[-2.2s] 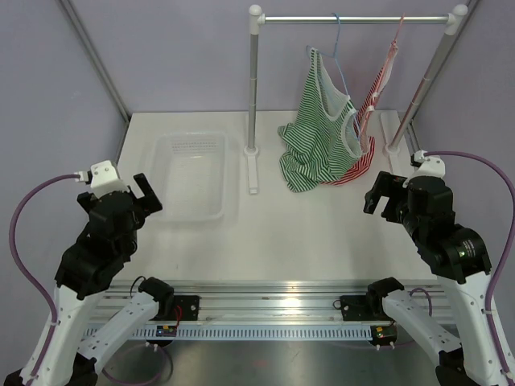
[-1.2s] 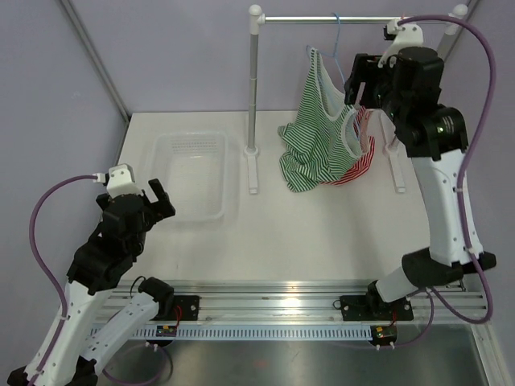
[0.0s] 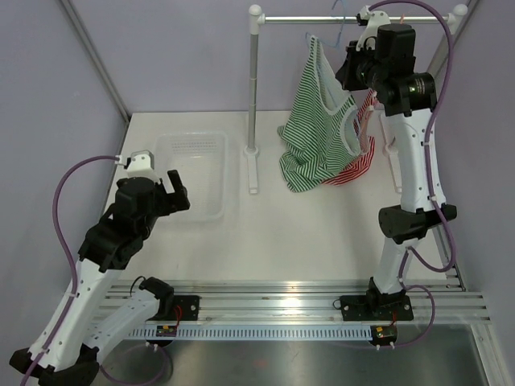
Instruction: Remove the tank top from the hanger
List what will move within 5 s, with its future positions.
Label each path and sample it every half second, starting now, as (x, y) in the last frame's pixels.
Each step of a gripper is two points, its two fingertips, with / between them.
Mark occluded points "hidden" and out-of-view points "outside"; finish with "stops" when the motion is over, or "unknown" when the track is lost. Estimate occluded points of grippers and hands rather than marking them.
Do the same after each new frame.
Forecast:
green striped tank top: (319, 127) (320, 147) (319, 187) (312, 201) (297, 199) (296, 214) (295, 230) (294, 225) stops
blue wire hanger: (338, 76) (334, 115) (334, 165) (336, 177) (325, 177) (326, 136) (343, 101) (358, 106) (350, 81) (342, 67) (339, 73)
red striped tank top: (360, 129) (362, 127) (362, 117) (360, 122) (357, 128) (356, 130) stops
robot's left gripper: (153, 194)/(185, 189) (189, 152)/(220, 149) (261, 136)/(291, 150) (273, 131)/(273, 132) (234, 128)/(234, 128) (271, 161)/(271, 161) (275, 187)/(275, 187) (248, 189)/(274, 199) (227, 192)/(256, 203) (227, 199)/(256, 210) (250, 202)/(278, 213)
robot's right gripper: (339, 75)/(339, 75) (339, 122)/(339, 122) (339, 169)/(339, 169) (339, 180)/(339, 180) (337, 193)/(337, 193) (330, 162)/(330, 162) (351, 117)/(351, 117) (360, 121)/(360, 121) (353, 69)/(353, 69) (341, 79)/(343, 79) (342, 76)/(376, 77)

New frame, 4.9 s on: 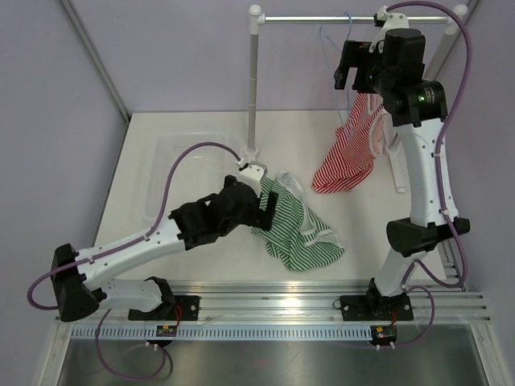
green striped tank top: (295, 225) (295, 225) (292, 215) (286, 190) (232, 171) (190, 167) (189, 190) stops
red striped tank top: (355, 131) (355, 131) (355, 131) (355, 131) (355, 131) (355, 131) (355, 131) (355, 131) (356, 131) (359, 132) (366, 141)
pink wire hanger: (386, 84) (386, 84) (386, 84) (386, 84) (386, 84) (386, 84) (386, 84) (387, 84) (388, 84) (393, 86) (403, 101)
robot's left gripper: (246, 200)/(274, 212) (274, 214)/(298, 227) (297, 231)/(298, 231) (277, 184)/(277, 184) (200, 141)/(200, 141) (179, 151)/(182, 150) (169, 157)/(200, 151) (180, 193)/(210, 196) (178, 195)/(208, 199) (182, 195)/(212, 199) (207, 151)/(238, 157)
robot's right gripper: (337, 75)/(371, 76) (358, 150)/(390, 144) (338, 183)/(360, 167) (345, 182)/(370, 166) (349, 175)/(376, 162) (350, 156)/(380, 149) (380, 95)/(417, 102) (386, 72)/(409, 76) (386, 83)/(390, 83) (389, 78)/(389, 78) (398, 104)/(398, 104)

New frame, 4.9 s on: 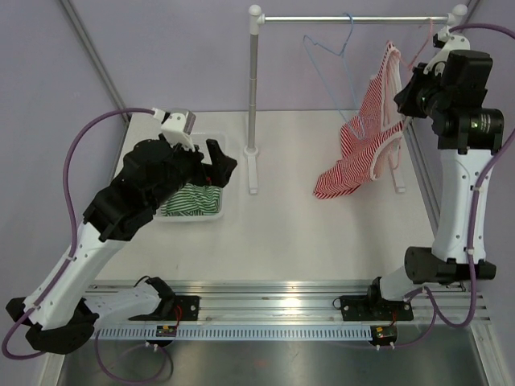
red striped tank top: (366, 135) (368, 187) (358, 209) (339, 207) (318, 200) (305, 214) (294, 235) (292, 238) stops
pink wire hanger: (403, 92) (400, 164) (375, 189) (363, 195) (340, 183) (341, 149) (390, 88) (357, 107) (333, 80) (325, 74) (326, 76)
robot's left gripper: (204, 155)/(235, 160) (276, 139)/(307, 157) (307, 132)/(337, 157) (309, 133)/(313, 136) (243, 117)/(243, 117) (265, 157)/(265, 157) (279, 187)/(280, 187) (257, 193)/(283, 206) (227, 196)/(256, 207) (218, 200)/(247, 210) (243, 208)/(270, 221)
robot's right gripper: (399, 98)/(399, 98) (397, 170)/(397, 170) (378, 199)/(378, 199) (368, 202)/(368, 202) (351, 197)/(351, 197) (337, 167)/(337, 167) (376, 112)/(376, 112) (360, 127)/(360, 127) (332, 86)/(332, 86) (324, 81)/(325, 81) (319, 89)/(347, 88)

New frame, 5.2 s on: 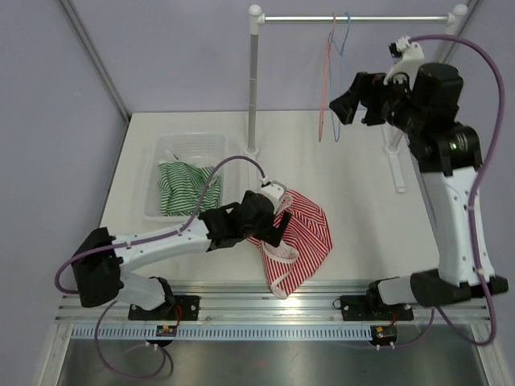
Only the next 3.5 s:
red striped tank top: (291, 238) (299, 241) (290, 229) (252, 198) (209, 165) (194, 169) (194, 174) (194, 174)
robot's left gripper: (258, 218)/(283, 232) (281, 237)/(299, 251) (278, 235)/(278, 235) (223, 175)/(224, 175) (182, 128)/(183, 128) (186, 160)/(187, 160) (177, 160)/(195, 156) (122, 149)/(158, 141)
robot's right gripper: (332, 105)/(362, 101) (340, 161)/(366, 147) (346, 175)/(372, 157) (350, 176)/(377, 159) (343, 179)/(368, 163) (339, 184)/(362, 165) (340, 187)/(362, 168) (360, 180)/(392, 177)

